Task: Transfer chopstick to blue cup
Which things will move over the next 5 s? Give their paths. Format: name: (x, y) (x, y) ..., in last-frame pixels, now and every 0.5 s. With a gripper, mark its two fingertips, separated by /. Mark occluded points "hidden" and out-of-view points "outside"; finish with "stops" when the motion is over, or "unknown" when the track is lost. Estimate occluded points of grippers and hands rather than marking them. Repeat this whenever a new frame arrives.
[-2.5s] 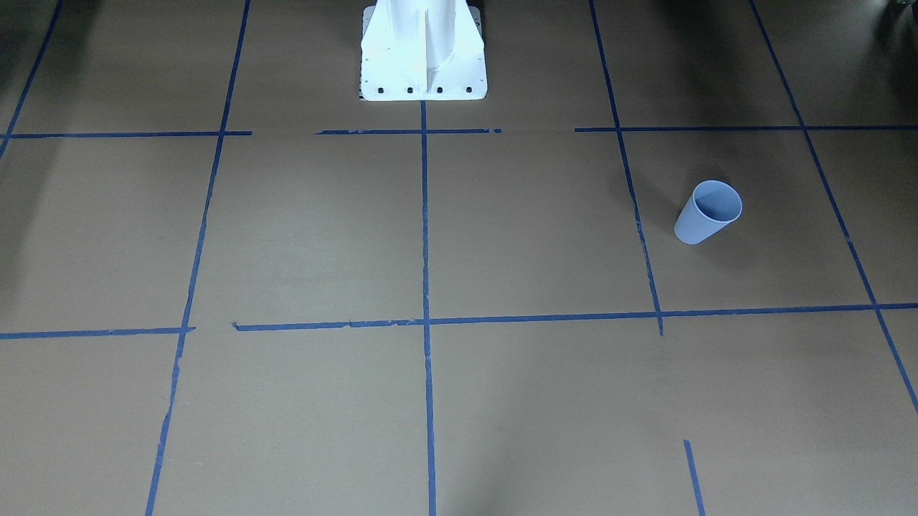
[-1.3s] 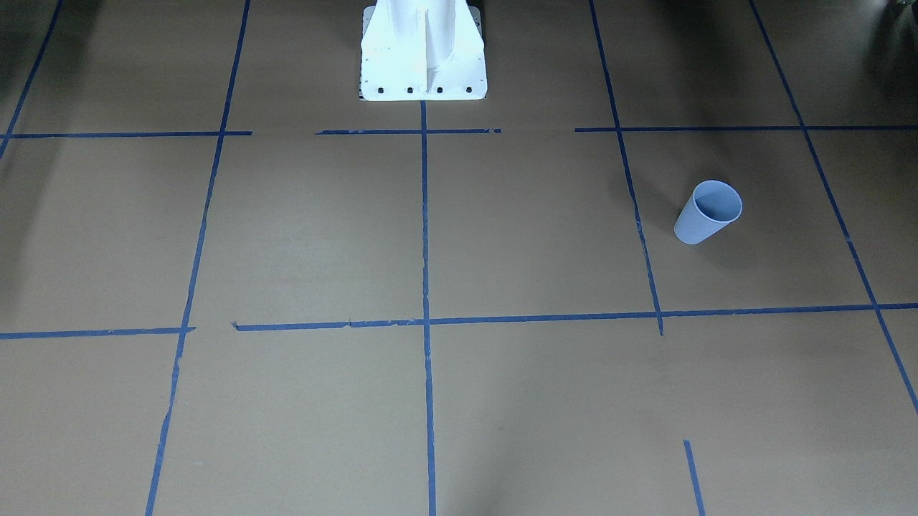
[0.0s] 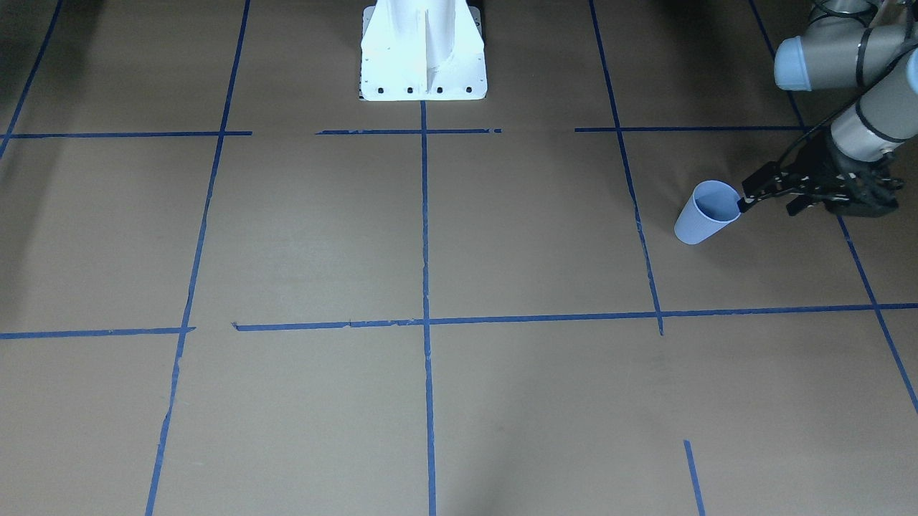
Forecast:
blue cup: (707, 212) (707, 212) (682, 211) (602, 209) (523, 207) (472, 210) (448, 216) (425, 222) stops
robot's left gripper: (787, 212)/(741, 209) (758, 215)/(714, 211) (734, 221)/(718, 220) (702, 204)/(699, 204) (582, 195)/(580, 195) (467, 221)/(464, 222) (449, 223)/(446, 223) (450, 222)/(442, 223) (472, 217)/(427, 220) (526, 184)/(469, 185) (550, 176)/(493, 176)

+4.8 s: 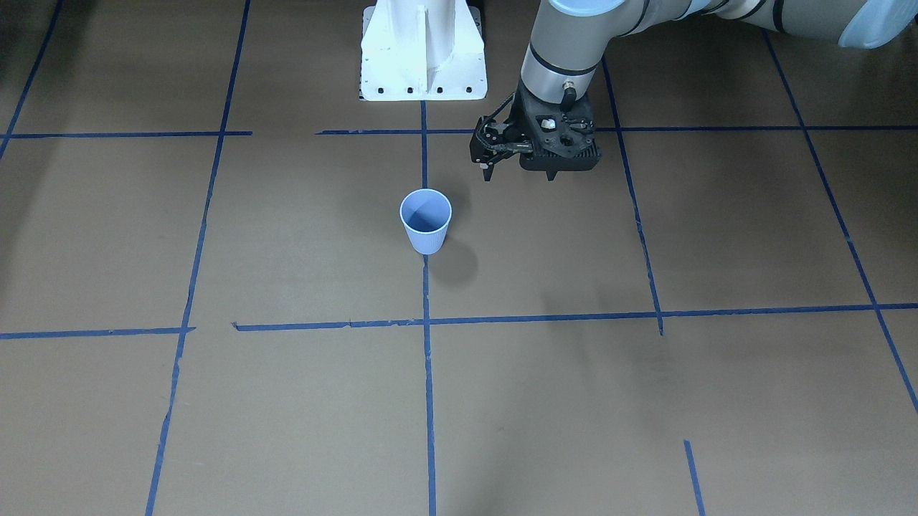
robot's left gripper: (545, 177)/(488, 178) (553, 175)/(496, 175) (599, 181)/(540, 178) (726, 196)/(661, 189) (857, 197)/(784, 189) outside/(862, 178) outside outside outside outside outside

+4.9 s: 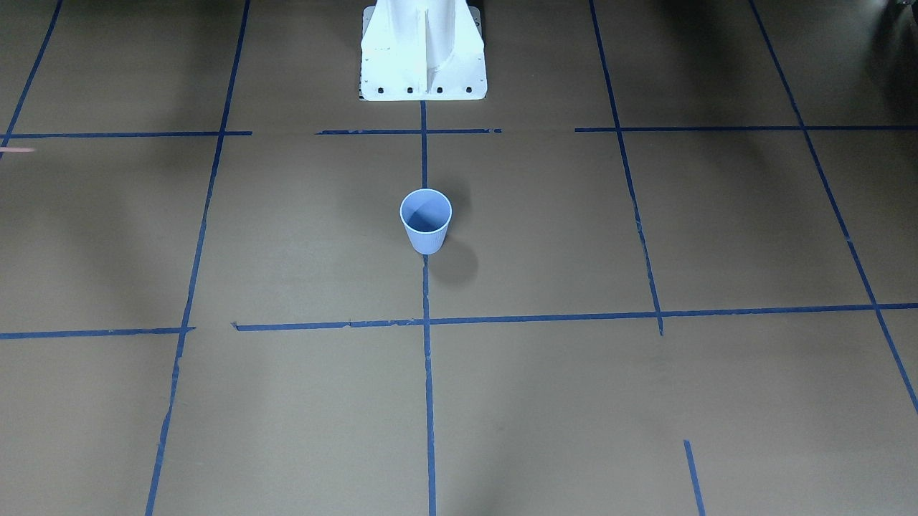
pink chopstick: (9, 149) (129, 157) (249, 164) (370, 171) (394, 182) (408, 196) (412, 218) (413, 228) stops
robot's right gripper: outside (100, 154)/(94, 153) (284, 155)/(278, 154) (362, 186)/(356, 185) (388, 206)/(382, 205) (400, 203)/(392, 202) (420, 198)/(381, 192) (349, 177)/(284, 170) (157, 183)/(81, 180) outside outside

